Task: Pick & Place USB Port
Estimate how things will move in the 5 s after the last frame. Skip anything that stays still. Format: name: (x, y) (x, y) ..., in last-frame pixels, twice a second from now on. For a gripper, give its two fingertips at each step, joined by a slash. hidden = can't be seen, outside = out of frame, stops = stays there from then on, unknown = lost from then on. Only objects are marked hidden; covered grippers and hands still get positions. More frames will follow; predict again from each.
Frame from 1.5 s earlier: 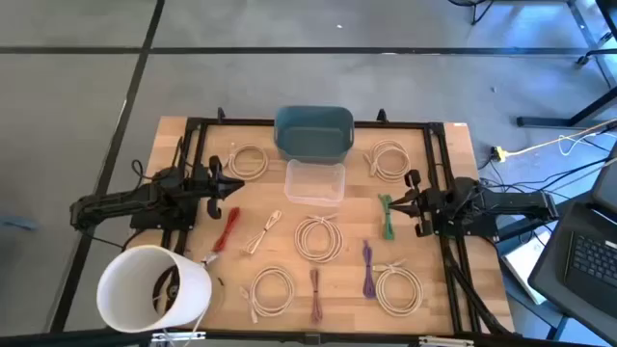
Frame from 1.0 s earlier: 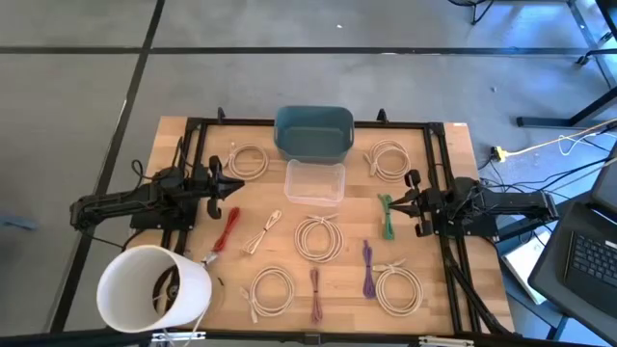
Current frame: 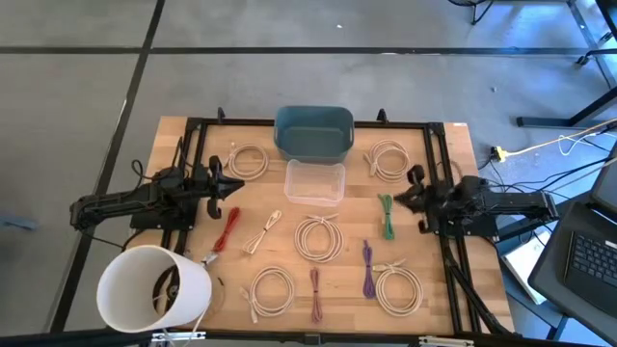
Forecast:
coiled white cable: (389, 161) (389, 161) (389, 161) (389, 161) (389, 161) (389, 161) (389, 161) (389, 161) (392, 159) (395, 152) (357, 142)
robot's left gripper: (244, 183)/(244, 184) (239, 163)/(240, 164) (228, 148)/(228, 148) (214, 144)/(213, 145) (229, 135)/(231, 141) (235, 139)/(238, 145) (235, 139)/(237, 145) (234, 138)/(237, 143) (234, 140)/(237, 146) (233, 140)/(237, 145) (231, 136)/(235, 141)
robot's right gripper: (395, 195)/(395, 193) (442, 142)/(442, 141) (438, 146)/(437, 145) (401, 142)/(402, 140) (409, 164)/(410, 162) (390, 173)/(396, 166) (384, 176)/(390, 168) (376, 177)/(381, 168) (380, 171)/(381, 169) (393, 155)/(394, 155) (336, 121)/(337, 120)

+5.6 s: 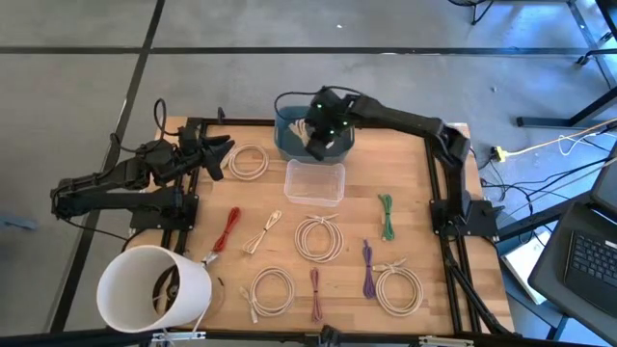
coiled white cable: (312, 130) (315, 137) (317, 142) stops
robot's left gripper: (231, 137)/(235, 141) (231, 137)/(235, 141) (231, 137)/(235, 141) (231, 137)/(235, 142) (233, 154)/(237, 159) (243, 181)/(247, 188) (261, 170)/(263, 180) (249, 164)/(252, 173) (239, 153)/(247, 156) (233, 152)/(240, 155) (230, 152)/(238, 155)
robot's right gripper: (309, 144)/(309, 143) (309, 147)/(310, 146) (310, 154)/(311, 153) (305, 154)/(310, 146) (300, 124)/(303, 114) (343, 113)/(348, 102) (343, 115)/(348, 105) stops

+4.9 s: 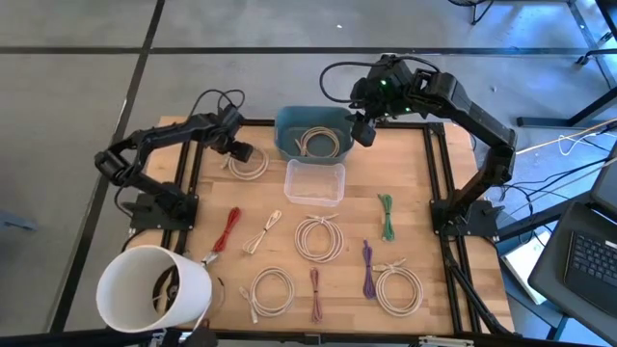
coiled white cable: (248, 162) (247, 158) (253, 152) (282, 140) (311, 127) (316, 136) (317, 138) stops
robot's left gripper: (230, 149)/(238, 152) (235, 160)/(239, 162) (246, 141)/(247, 141) (284, 102)/(285, 104) (303, 112)/(304, 114) (307, 121)/(308, 123) (311, 119)/(312, 121) (308, 127)/(309, 129) (308, 129)/(310, 132) (309, 118)/(314, 130) (289, 105)/(296, 117)

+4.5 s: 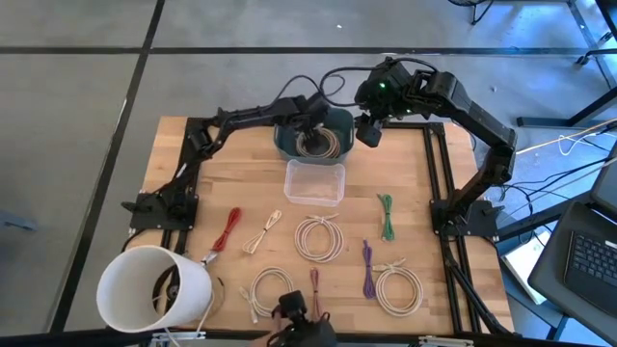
coiled white cable: (271, 292) (271, 292) (271, 292) (271, 292) (271, 292) (271, 292) (271, 292) (270, 292) (268, 288) (285, 246) (317, 132)
robot's left gripper: (309, 118)/(314, 130) (289, 105)/(296, 117) (254, 155)/(257, 166) (283, 200)/(282, 215) (283, 251)/(280, 261) (274, 268)/(271, 277) (273, 265)/(271, 274) (269, 265)/(268, 272) (270, 273)/(270, 275) (288, 232)/(287, 234) (305, 105)/(305, 107)

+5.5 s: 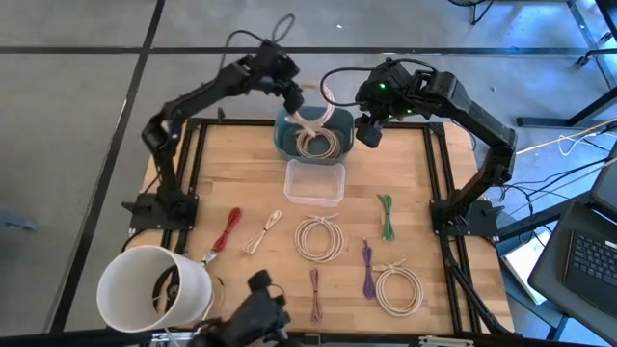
coiled white cable: (311, 106) (316, 129) (315, 135) stops
robot's left gripper: (302, 89)/(302, 90) (310, 109)/(310, 110) (310, 119)/(311, 120) (312, 123)/(312, 124) (310, 120)/(314, 127) (311, 84)/(316, 95) (277, 124)/(280, 137) (257, 124)/(260, 137) (256, 121)/(260, 134) stops
robot's right gripper: (356, 120)/(361, 110) (356, 120)/(361, 110) (356, 120)/(361, 110) (358, 122)/(362, 111) (359, 123)/(363, 112) (363, 126)/(367, 115) (380, 163)/(383, 154) (368, 210)/(371, 205) (347, 223)/(352, 217) (338, 217)/(343, 211) (324, 232)/(329, 227)

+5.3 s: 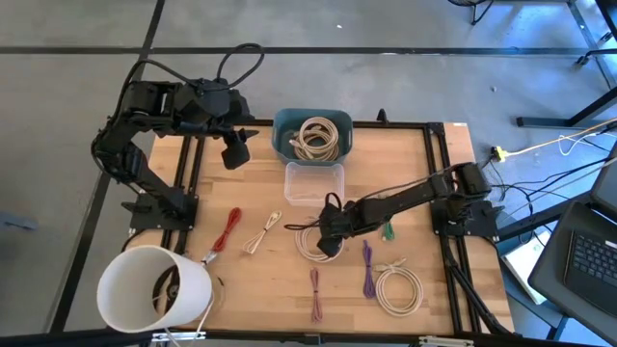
coiled white cable: (318, 238) (327, 244) (328, 248) (328, 248) (329, 249) (334, 248) (333, 217) (320, 154) (314, 124) (316, 135) (316, 139)
robot's right gripper: (327, 235)/(331, 230) (332, 235)/(332, 234) (342, 226)/(342, 226) (338, 239)/(344, 226) (336, 243)/(344, 228) (338, 237)/(339, 235) (343, 210)/(344, 207) (320, 132)/(321, 130) (319, 112)/(320, 111) (321, 124)/(322, 122) (321, 129)/(322, 128)

